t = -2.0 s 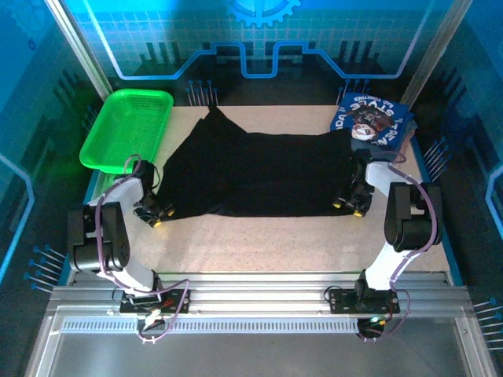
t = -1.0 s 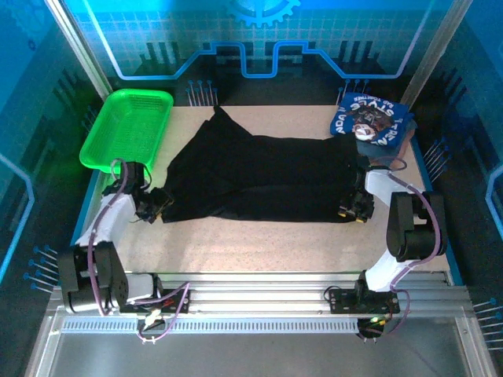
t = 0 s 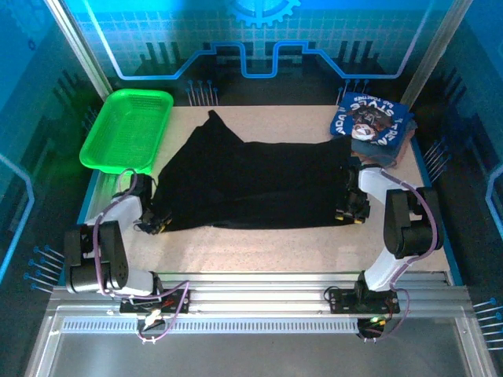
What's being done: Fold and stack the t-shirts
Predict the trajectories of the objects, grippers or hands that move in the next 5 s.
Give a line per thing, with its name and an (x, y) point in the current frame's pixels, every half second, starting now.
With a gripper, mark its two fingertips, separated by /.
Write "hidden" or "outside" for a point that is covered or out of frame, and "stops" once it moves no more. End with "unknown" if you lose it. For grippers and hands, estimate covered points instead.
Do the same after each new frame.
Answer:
robot's left gripper: (162, 227)/(166, 222) (153, 230)/(164, 219) (190, 217)/(202, 202) (198, 213)/(203, 205) (201, 205)/(201, 205) (208, 185)/(208, 185) (212, 180)/(215, 176) (201, 161)/(213, 146) (181, 205)/(192, 191) (178, 218)/(188, 205) (178, 218)/(188, 205)
robot's right gripper: (343, 218)/(355, 221) (335, 215)/(356, 219) (315, 193)/(341, 197) (310, 193)/(334, 194) (310, 192)/(334, 194) (309, 190)/(333, 191) (308, 196)/(332, 198) (308, 198)/(333, 203) (264, 183)/(282, 184) (217, 171)/(230, 170) (208, 176)/(217, 176)

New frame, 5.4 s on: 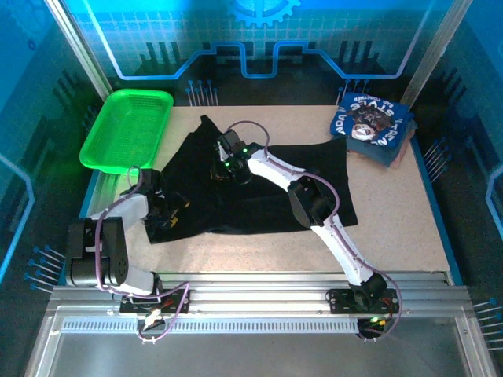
black t-shirt: (244, 185) (241, 188) (240, 188) (240, 189) (240, 190) (239, 190) (238, 191) (239, 193) (242, 200) (244, 206) (244, 206)
robot's left gripper: (176, 220)/(186, 206) (174, 223)/(183, 209) (173, 224)/(183, 210) (173, 224)/(183, 210) (173, 226)/(183, 212) (172, 229)/(181, 214) (167, 206)/(177, 189) (181, 214)/(189, 206) (174, 238)/(184, 227) (174, 159)/(188, 143) (189, 144)/(198, 134)
robot's right gripper: (214, 176)/(217, 176) (224, 171)/(225, 171) (212, 169)/(221, 170) (207, 183)/(216, 183) (217, 186)/(217, 186) (226, 184)/(227, 184) (256, 158)/(275, 160) (321, 203)/(324, 204) (328, 218)/(332, 220) (319, 184)/(338, 192) (312, 164)/(334, 173)

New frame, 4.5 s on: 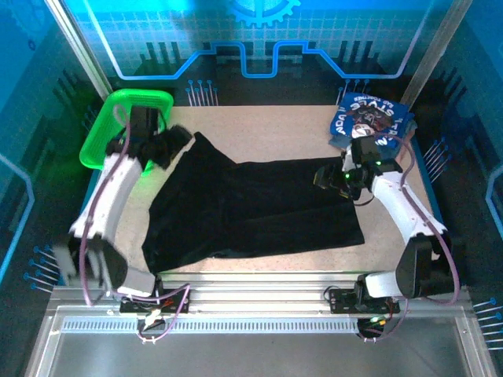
robot's left gripper: (174, 157)/(188, 141) (189, 144)/(198, 134) (193, 136)/(201, 127) (195, 136)/(202, 129) (197, 139)/(199, 137) (199, 139)/(199, 139) (203, 126)/(203, 126) (203, 130)/(204, 129) (201, 135)/(208, 128) stops
robot's right gripper: (319, 183)/(338, 191) (312, 164)/(334, 173) (312, 169)/(335, 177) (312, 171)/(334, 179) (319, 155)/(338, 165) (326, 155)/(343, 165) (334, 157)/(348, 162) (334, 157)/(342, 159) (338, 159)/(339, 159) (332, 148)/(341, 150) (331, 157)/(341, 158)

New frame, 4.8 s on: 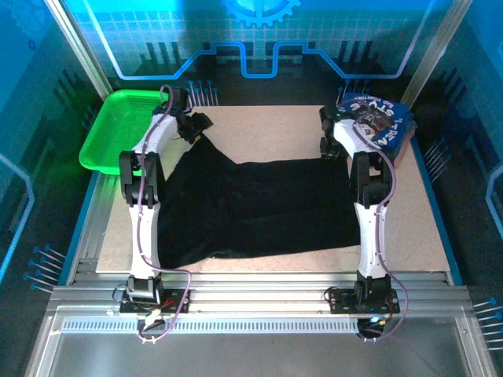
black t-shirt: (244, 206) (244, 206) (244, 206) (244, 206) (244, 206) (244, 206) (244, 205) (245, 205) (247, 210) (247, 217) (247, 221)
robot's left gripper: (199, 137)/(209, 127) (199, 140)/(209, 131) (197, 139)/(207, 130) (194, 138)/(205, 129) (198, 141)/(205, 135) (202, 140)/(202, 140) (198, 131)/(198, 131) (192, 145)/(192, 145) (179, 159)/(179, 159) (171, 185)/(171, 184) (169, 201)/(169, 201)
robot's right gripper: (330, 157)/(340, 158) (335, 159)/(338, 160) (334, 160)/(334, 160) (327, 157)/(327, 157) (320, 156)/(321, 156) (320, 154)/(320, 154) (324, 149)/(324, 149) (337, 155)/(337, 155) (340, 165)/(340, 165) (343, 171)/(343, 171) (343, 183)/(343, 183)

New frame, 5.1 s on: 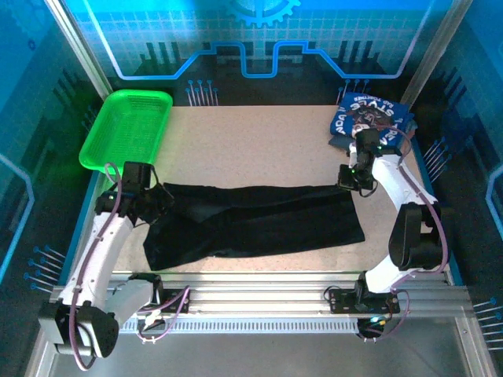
robot's left gripper: (168, 205)/(169, 204) (169, 225)/(169, 225) (170, 236)/(175, 230) (167, 224)/(178, 211) (170, 236)/(184, 224) (173, 236)/(185, 226) (184, 222)/(185, 222) (183, 205)/(189, 200) (183, 229)/(196, 220) (187, 237)/(199, 233) (199, 218)/(199, 217)
robot's right gripper: (344, 186)/(344, 186) (345, 198)/(345, 198) (340, 202)/(353, 205) (321, 187)/(343, 191) (257, 211)/(273, 207) (214, 239)/(226, 226) (218, 229)/(231, 215) (220, 221)/(233, 208) (230, 214)/(243, 200) (237, 203)/(252, 189) (238, 204)/(253, 191)

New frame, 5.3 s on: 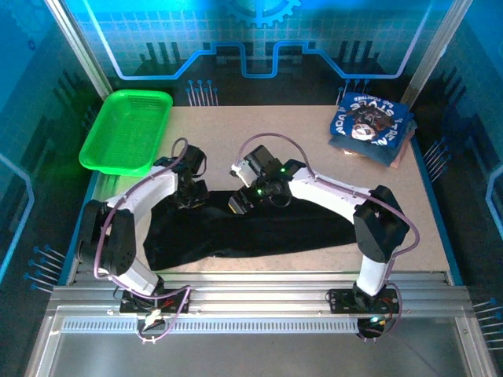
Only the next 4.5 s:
robot's left gripper: (198, 204)/(198, 204) (201, 191)/(201, 191) (188, 180)/(209, 168) (166, 185)/(187, 167) (160, 199)/(180, 180) (158, 199)/(177, 180) (159, 204)/(178, 185) (156, 211)/(174, 190) (152, 230)/(166, 206) (154, 233)/(167, 209)
robot's right gripper: (234, 205)/(249, 193) (223, 216)/(237, 204) (211, 214)/(224, 201) (201, 208)/(212, 194) (199, 216)/(209, 203) (199, 213)/(206, 204) (204, 199)/(207, 197) (199, 203)/(207, 197) (200, 206)/(210, 199) (195, 210)/(206, 201)

